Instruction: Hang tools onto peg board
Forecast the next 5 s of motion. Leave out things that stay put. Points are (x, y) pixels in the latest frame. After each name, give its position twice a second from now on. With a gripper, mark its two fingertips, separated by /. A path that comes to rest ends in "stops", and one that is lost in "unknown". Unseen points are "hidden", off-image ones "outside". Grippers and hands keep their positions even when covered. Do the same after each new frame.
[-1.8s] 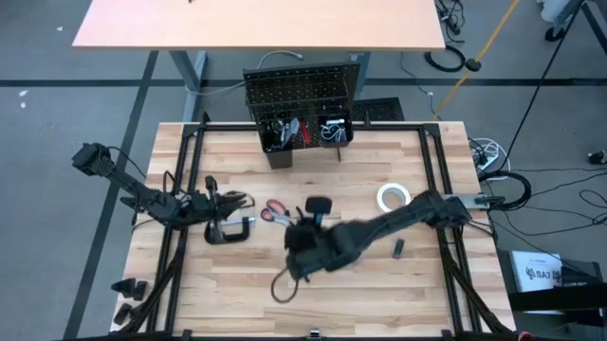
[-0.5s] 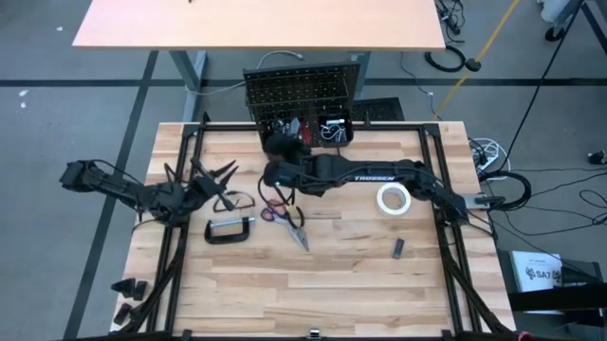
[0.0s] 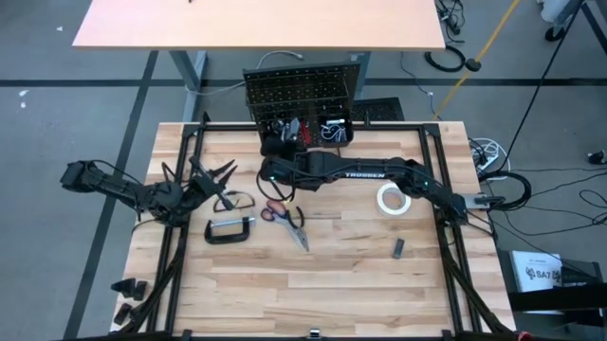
robot's left gripper: (237, 165)/(237, 165) (238, 167)/(238, 167) (238, 167)/(238, 167) (237, 165)/(237, 165) (235, 163)/(235, 163) (243, 189)/(243, 189) (243, 204)/(243, 204) (231, 198)/(231, 198) (231, 229)/(231, 229) (175, 278)/(175, 278) (177, 279)/(177, 279)
robot's right gripper: (289, 140)/(289, 140) (283, 142)/(281, 141) (285, 143)/(280, 140) (286, 147)/(279, 141) (311, 180)/(310, 170) (307, 225)/(306, 215) (300, 220)/(306, 212) (299, 212)/(307, 207) stops

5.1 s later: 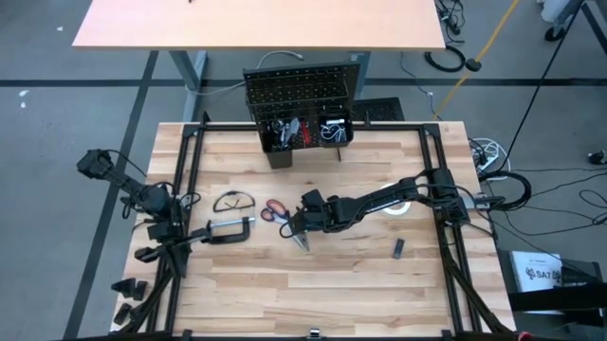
black-handled pliers: (299, 228) (299, 228) (299, 228) (301, 227) (294, 210) (275, 196) (270, 177) (269, 158) (265, 143) stops
robot's left gripper: (177, 279)/(177, 279) (183, 279)/(183, 279) (200, 275)/(200, 275) (201, 275)/(201, 275) (221, 259)/(221, 259) (231, 243)/(231, 243) (233, 237)/(233, 237) stops
robot's right gripper: (301, 212)/(309, 209) (301, 209)/(309, 206) (297, 215)/(304, 212) (306, 217)/(307, 216) (294, 195)/(295, 194) (271, 178)/(272, 177) (271, 143)/(271, 142) (273, 129)/(274, 128) (267, 122)/(268, 121) (272, 117)/(273, 117) (272, 118)/(273, 117)

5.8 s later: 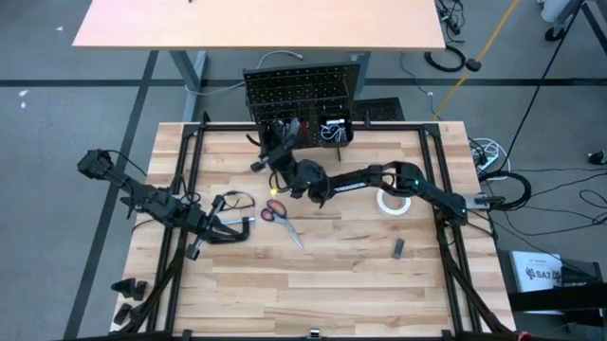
robot's right gripper: (260, 132)/(272, 125) (244, 149)/(253, 139) (240, 143)/(241, 140) (247, 138)/(247, 138) (261, 127)/(261, 127) (278, 123)/(278, 123) (268, 127)/(268, 127) (270, 126)/(270, 126) (246, 155)/(246, 155) (248, 149)/(248, 149) (256, 136)/(256, 136)

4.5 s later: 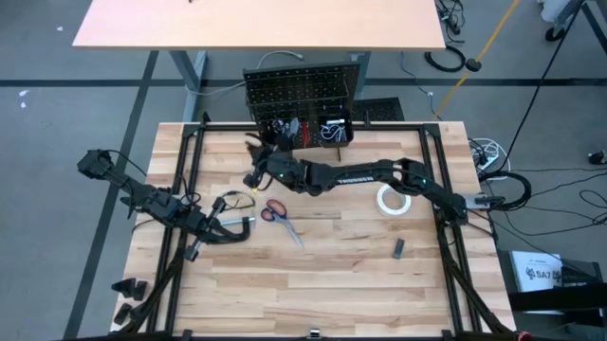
black-handled pliers: (265, 142) (264, 141) (264, 141) (264, 141) (264, 141) (264, 141) (267, 139) (272, 139) (276, 142) stops
robot's left gripper: (234, 242)/(234, 242) (234, 243)/(234, 243) (243, 210)/(243, 210) (240, 162)/(240, 162) (245, 145)/(245, 145) (256, 142)/(256, 142) (262, 130)/(262, 130) (276, 130)/(276, 130) (279, 139)/(279, 139) (280, 141)/(280, 141) (273, 142)/(277, 149)
robot's right gripper: (248, 149)/(248, 149) (256, 136)/(256, 136) (269, 150)/(269, 150) (333, 158)/(333, 158) (334, 183)/(334, 183) (318, 176)/(318, 176) (322, 166)/(322, 166) stops

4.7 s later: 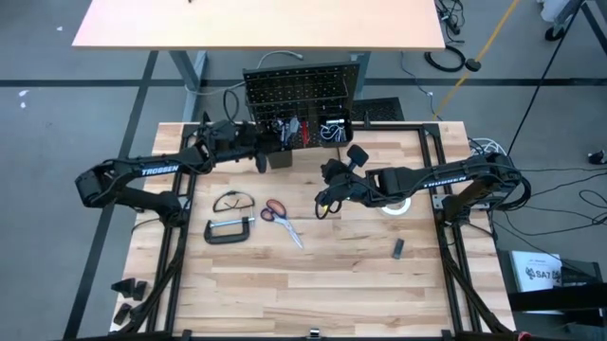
robot's left gripper: (279, 142)/(281, 144) (268, 141)/(272, 150) (249, 182)/(247, 187) (206, 228)/(206, 228) (165, 252)/(165, 252) (142, 261)/(142, 261) (141, 263)/(141, 263) (154, 263)/(154, 263) (163, 251)/(163, 251) (158, 223)/(158, 223) (183, 213)/(183, 213)
robot's right gripper: (322, 166)/(322, 166) (322, 166)/(322, 166) (322, 166)/(322, 166) (320, 170)/(320, 170) (305, 187)/(305, 187) (292, 208)/(292, 208) (291, 209)/(292, 207) (283, 227)/(288, 218) (285, 229)/(288, 222) (289, 228)/(290, 226) (288, 220)/(289, 217)

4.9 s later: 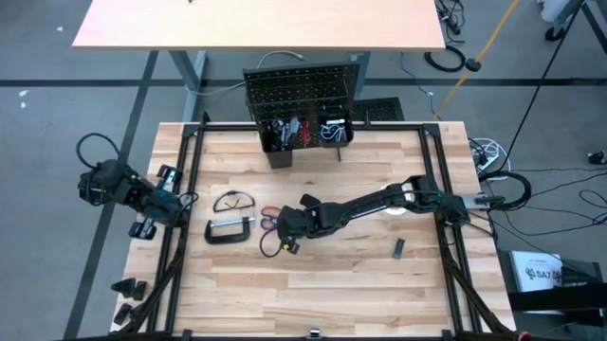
red and blue scissors: (284, 223) (282, 204) (284, 195) (280, 179) (263, 153) (242, 140) (245, 135) (249, 129) (251, 126) stops
robot's left gripper: (174, 217)/(174, 217) (190, 205)/(190, 205) (211, 173)/(211, 173) (214, 175)/(214, 175) (215, 175)/(215, 175) (217, 178)/(217, 178) (218, 179)/(218, 179) (218, 179)/(218, 179) (213, 154)/(213, 154) (229, 144)/(229, 144) (239, 135)/(239, 135)
robot's right gripper: (289, 223)/(290, 221) (286, 208)/(288, 206) (305, 189)/(307, 187) (278, 185)/(279, 182) (263, 159)/(264, 157) (246, 135)/(247, 133) (252, 129)/(254, 127) (255, 128)/(257, 125) (255, 129)/(257, 127) stops

